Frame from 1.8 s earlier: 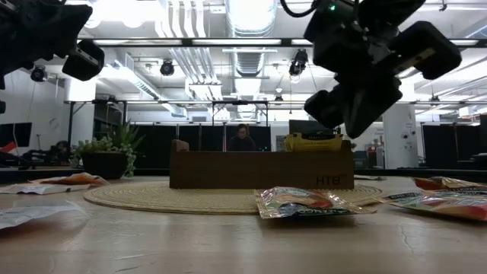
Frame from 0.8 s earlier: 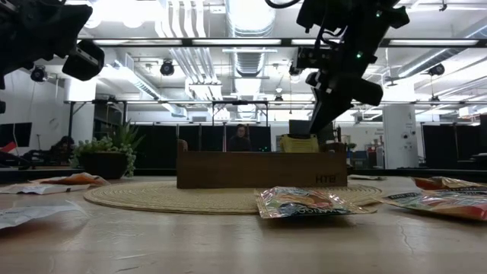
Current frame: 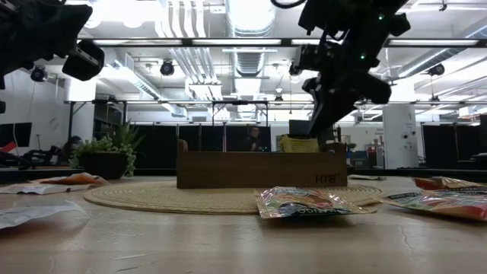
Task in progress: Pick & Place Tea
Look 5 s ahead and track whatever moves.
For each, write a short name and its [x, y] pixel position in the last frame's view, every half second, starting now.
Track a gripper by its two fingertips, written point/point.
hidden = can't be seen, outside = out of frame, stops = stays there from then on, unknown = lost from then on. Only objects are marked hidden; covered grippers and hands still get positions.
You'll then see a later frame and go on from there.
yellow tea packet: [301, 155] [301, 155] [300, 156] [300, 156] [300, 156] [300, 156] [301, 156] [304, 156] [304, 156] [307, 156] [311, 155]
robot's right gripper: [311, 137]/[311, 137] [313, 132]/[313, 132] [317, 135]/[317, 135] [325, 152]/[325, 152] [315, 145]/[315, 145] [320, 148]/[320, 148] [325, 151]/[325, 151] [336, 149]/[335, 149] [326, 147]/[325, 147] [332, 153]/[332, 153] [333, 127]/[333, 127]

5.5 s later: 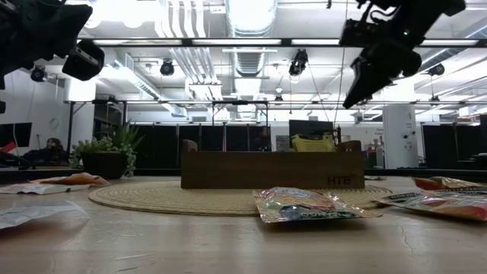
robot's right gripper: [345, 108]/[345, 108] [357, 118]/[358, 118] [368, 129]/[369, 128] [369, 131]/[367, 127] [352, 116]/[358, 110] [349, 102]/[361, 101] [334, 81]/[344, 84] [351, 126]/[364, 127] [349, 164]/[362, 164] [350, 187]/[360, 185] [360, 187]/[363, 187]

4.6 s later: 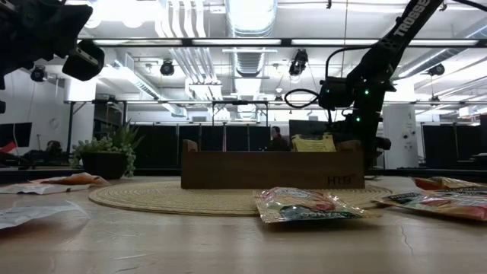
yellow and black tea packet: [362, 177] [361, 177] [358, 161] [350, 121] [347, 94] [336, 86] [323, 92] [318, 103] [321, 112] [321, 131] [317, 157]
robot's right gripper: [351, 188]/[361, 186] [362, 187]/[363, 187] [352, 161]/[352, 161] [337, 111]/[337, 111] [351, 90]/[351, 90] [352, 94]/[352, 94] [331, 99]/[330, 99] [328, 111]/[328, 111] [332, 114]/[332, 114] [340, 120]/[333, 117] [348, 111]/[328, 102]

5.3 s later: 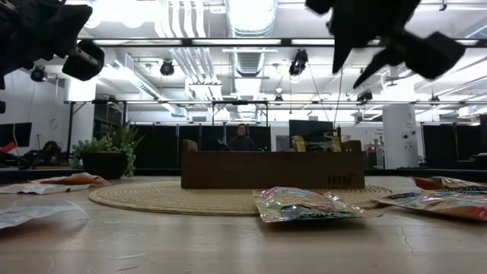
robot's right gripper: [354, 85]/[337, 72] [349, 21]/[355, 16] [375, 24]/[387, 25] [379, 29]/[392, 28] [380, 35]/[393, 32] [391, 45]/[405, 44] [364, 41]/[374, 44] [350, 58]/[359, 61] [333, 95]/[341, 100] [329, 131]/[333, 136] [343, 155]/[348, 159]

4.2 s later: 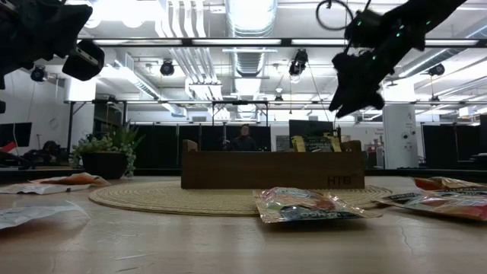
robot's right gripper: [329, 112]/[335, 118] [336, 141]/[338, 145] [345, 156]/[348, 161] [350, 155]/[347, 160] [347, 179]/[343, 179] [343, 189]/[339, 188] [341, 188]/[339, 187] [347, 192]/[346, 192] [357, 173]/[357, 173] [358, 134]/[358, 134] [348, 99]/[347, 98]

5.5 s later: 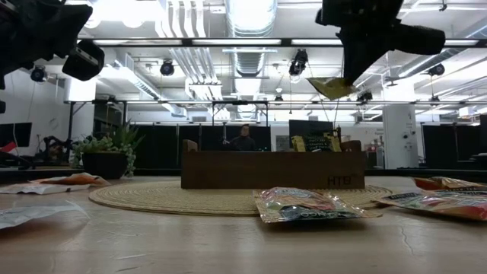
yellow and black tea packet: [332, 88] [330, 111] [328, 134] [324, 140] stops
robot's right gripper: [348, 84]/[348, 84] [337, 90]/[337, 90] [337, 116]/[337, 116] [332, 117]/[332, 117] [340, 121]/[336, 120] [349, 109]/[325, 103] [353, 72]/[338, 72] [330, 62]/[326, 71] [340, 109]/[340, 112] [345, 123]/[345, 124] [348, 129]/[348, 131]

